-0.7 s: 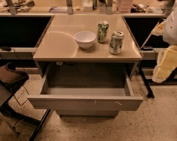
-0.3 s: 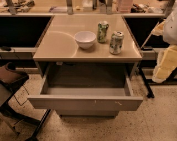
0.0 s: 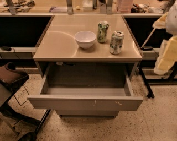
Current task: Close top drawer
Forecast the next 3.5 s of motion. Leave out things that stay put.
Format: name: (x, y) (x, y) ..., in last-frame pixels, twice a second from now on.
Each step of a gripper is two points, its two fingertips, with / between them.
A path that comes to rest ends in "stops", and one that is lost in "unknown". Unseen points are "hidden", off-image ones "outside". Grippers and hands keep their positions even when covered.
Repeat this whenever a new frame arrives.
grey drawer: (86, 86) (86, 86) (86, 86) (86, 86) (86, 86) (86, 84) (86, 77) (86, 72)
robot gripper: (158, 72)/(153, 26) (150, 82)/(146, 26) (137, 105)/(133, 51) (126, 128)/(121, 81) (121, 134)/(118, 94) (118, 132)/(116, 100) (116, 114)/(114, 89) (114, 102)/(113, 82)

